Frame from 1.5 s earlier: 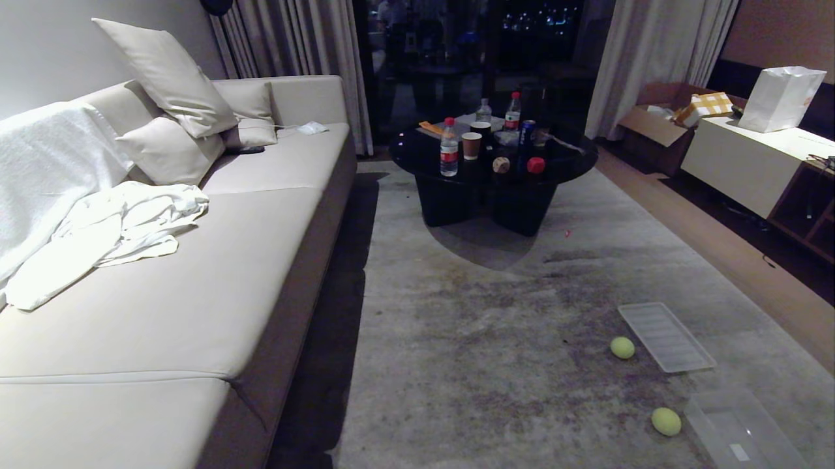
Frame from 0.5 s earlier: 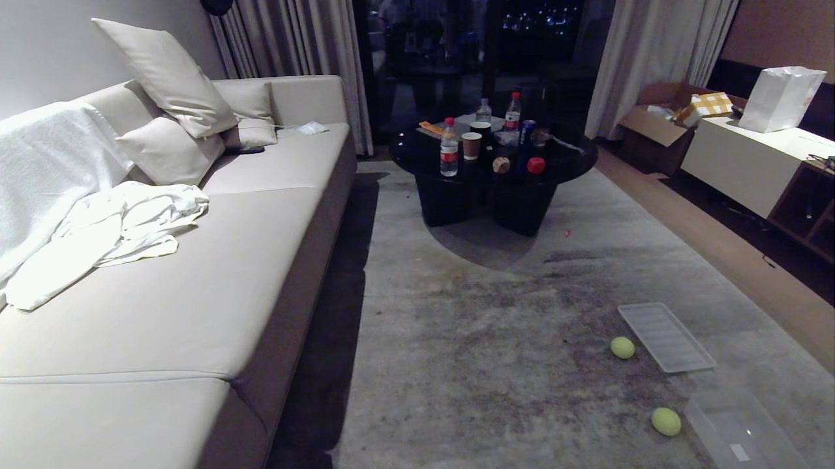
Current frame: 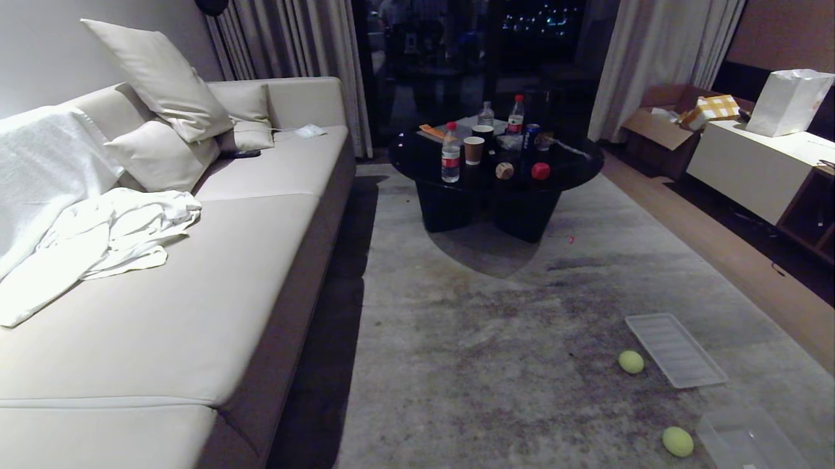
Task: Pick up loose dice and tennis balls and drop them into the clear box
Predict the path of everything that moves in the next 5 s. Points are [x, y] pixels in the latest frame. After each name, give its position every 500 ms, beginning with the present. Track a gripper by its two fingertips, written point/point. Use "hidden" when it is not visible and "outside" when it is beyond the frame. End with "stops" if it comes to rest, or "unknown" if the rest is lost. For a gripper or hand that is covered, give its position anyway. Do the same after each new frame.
yellow tennis ball: [677, 442] hidden hidden hidden [628, 449] [574, 422] [538, 400] [521, 386] [516, 369] [518, 350] [520, 333]
yellow tennis ball: [631, 362] [646, 387] [661, 411] [659, 419] [589, 383] [514, 356] [479, 343] [462, 334] [457, 317] [458, 297] [458, 277]

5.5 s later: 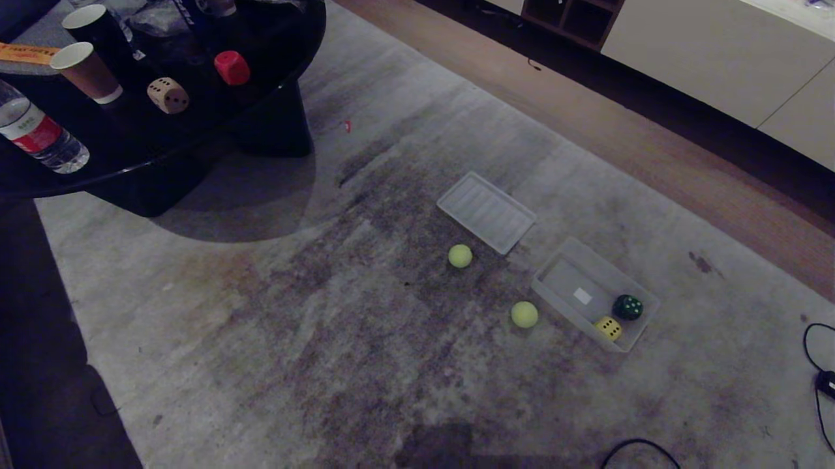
yellow tennis ball: [524, 314] [529, 298] [535, 281] [543, 265] [553, 250] [565, 235] [576, 224] [583, 216] stops
yellow tennis ball: [459, 255] [462, 235] [465, 214] [468, 192] [473, 168] [479, 144] [485, 123] [489, 109] stops
robot's right gripper: outside outside outside outside outside outside outside outside outside [720, 311]/[721, 311] [613, 250]/[635, 256]

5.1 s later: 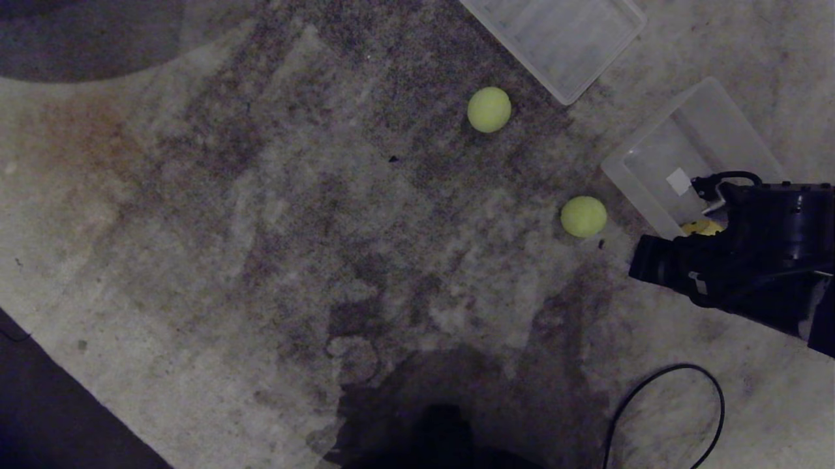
yellow tennis ball: [583, 216] [583, 216] [583, 216] [581, 216] [582, 216] [625, 221] [696, 224] [736, 209] [686, 199] stops
robot's right gripper: [599, 250]/[629, 256] [574, 220]/[616, 228] [558, 208]/[602, 220] [547, 204]/[590, 216] [558, 207]/[583, 214] [593, 217]/[621, 225] [682, 216]/[714, 229] [717, 194]/[758, 212] [710, 188]/[766, 213] [747, 256]/[802, 280] outside

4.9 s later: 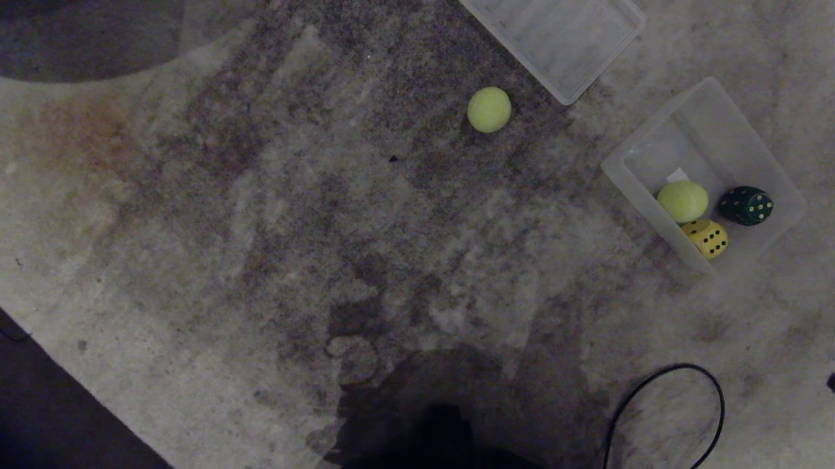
yellow tennis ball: [682, 201] [682, 201] [682, 201] [682, 201] [680, 233] [677, 266] [713, 301] [752, 337] [769, 341] [781, 336] [781, 336]
yellow tennis ball: [489, 109] [489, 109] [489, 109] [489, 109] [491, 145] [491, 179] [548, 195] [609, 211] [632, 206] [646, 196] [647, 195]

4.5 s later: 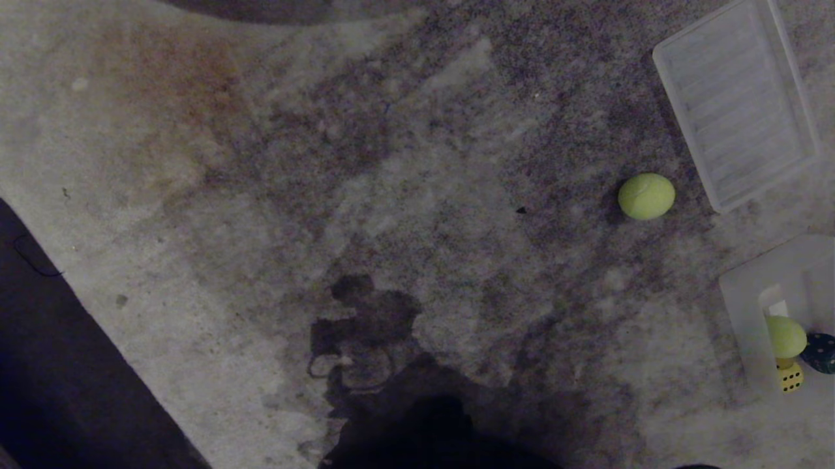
yellow tennis ball: [647, 195] [647, 195] [647, 195] [647, 195] [648, 196] [654, 197] [659, 198] [677, 210] [748, 273] [814, 352] [831, 432]
robot's right gripper: outside outside [777, 353]/[778, 353] [672, 231]/[683, 232] [627, 226]/[666, 226] [609, 206]/[657, 208] [615, 193]/[653, 196] [626, 202]/[661, 203] [691, 269]/[733, 268] [765, 342]/[820, 344] [793, 432]/outside

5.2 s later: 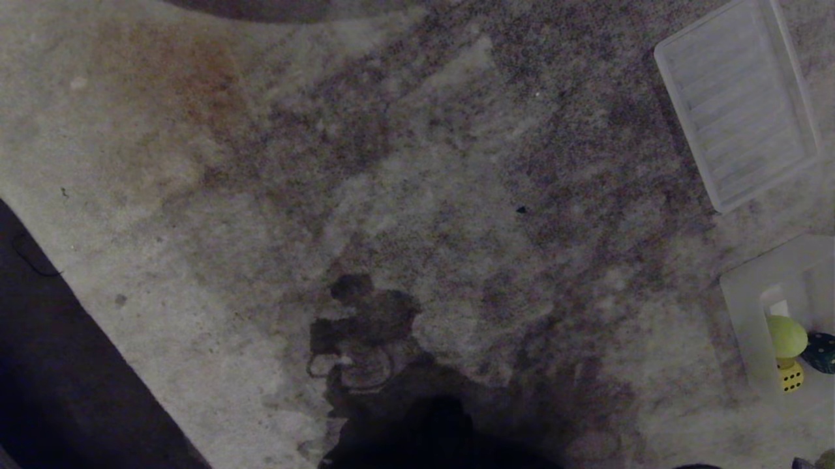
yellow tennis ball: [781, 336] [781, 336] [781, 336] [780, 332] [722, 271] [658, 228] stops
yellow tennis ball: [834, 468] hidden hidden hidden hidden hidden hidden hidden hidden hidden [755, 248]
robot's right gripper: outside outside outside outside outside outside outside outside outside outside [698, 218]/[737, 228]

